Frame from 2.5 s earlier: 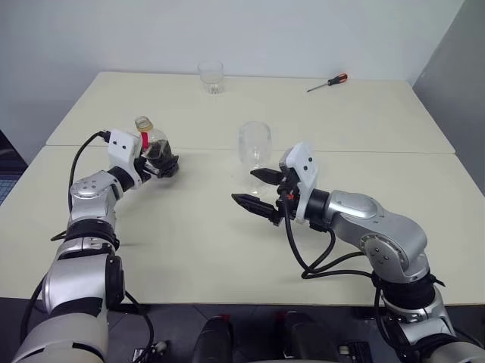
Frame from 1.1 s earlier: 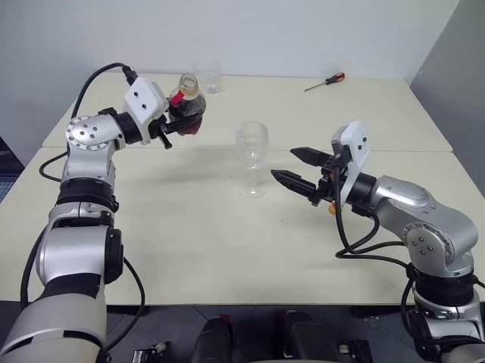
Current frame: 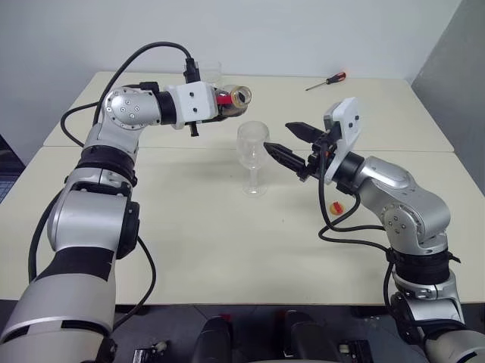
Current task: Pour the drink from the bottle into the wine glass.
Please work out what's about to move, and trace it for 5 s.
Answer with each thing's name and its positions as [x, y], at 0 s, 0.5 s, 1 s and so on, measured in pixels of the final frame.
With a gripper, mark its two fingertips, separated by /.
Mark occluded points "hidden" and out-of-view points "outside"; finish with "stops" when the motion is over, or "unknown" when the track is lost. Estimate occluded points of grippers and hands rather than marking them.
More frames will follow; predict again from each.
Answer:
clear plastic drink bottle: [230, 101] [233, 98] [233, 98] [233, 101] [230, 106] [224, 104] [217, 101] [217, 100] [216, 94] stops
left gripper: [235, 114]/[228, 92] [237, 110]/[231, 89] [237, 110]/[231, 88] [233, 111]/[230, 90] [223, 112]/[228, 93] [213, 108]/[224, 90] [207, 106]/[221, 88] [206, 105]/[221, 88] [206, 99]/[221, 82] stops
right gripper: [264, 143]/[285, 125] [275, 168]/[296, 149] [280, 161]/[305, 142] [274, 173]/[297, 153] stops

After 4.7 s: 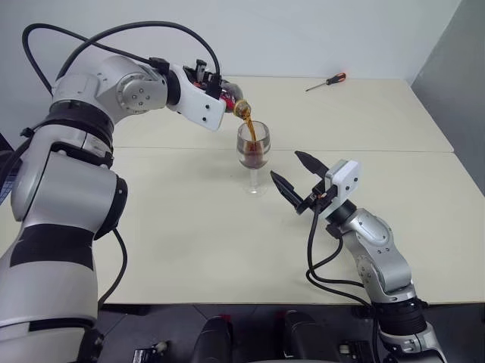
clear plastic drink bottle: [216, 91] [216, 91] [216, 91] [217, 89] [221, 87] [231, 81] [229, 72] [167, 86] [127, 120] [135, 144] [143, 151]
left gripper: [206, 96]/[221, 79] [206, 96]/[221, 79] [206, 96]/[221, 79] [206, 95]/[221, 77] [211, 92]/[225, 75] [225, 90]/[231, 71] [231, 86]/[222, 67] [176, 91]/[159, 82] [138, 119]/[117, 119] [145, 141]/[125, 144] [153, 149]/[133, 150]
right gripper: [271, 171]/[295, 152] [271, 172]/[295, 153] [271, 172]/[295, 152] [271, 171]/[295, 152] [271, 171]/[295, 152] [271, 170]/[295, 151] [268, 174]/[291, 154] [257, 203]/[275, 175] [253, 217]/[268, 186] [255, 215]/[270, 188] [255, 210]/[271, 184]

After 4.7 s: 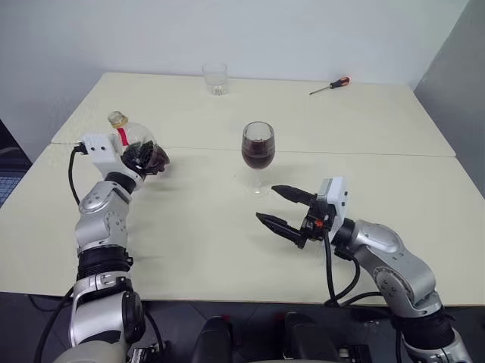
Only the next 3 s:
clear plastic drink bottle: [141, 146] [145, 154] stops
left gripper: [152, 141]/[131, 144] [154, 154]/[134, 154] [156, 159]/[126, 157] [152, 165]/[110, 162] [164, 188]/[119, 188] [175, 212]/[128, 214] [180, 213]/[133, 216]
right gripper: [256, 213]/[271, 188] [255, 207]/[271, 182] [256, 203]/[273, 179] [261, 199]/[279, 175] [297, 204]/[325, 191] [333, 210]/[371, 206] [344, 210]/[386, 209]

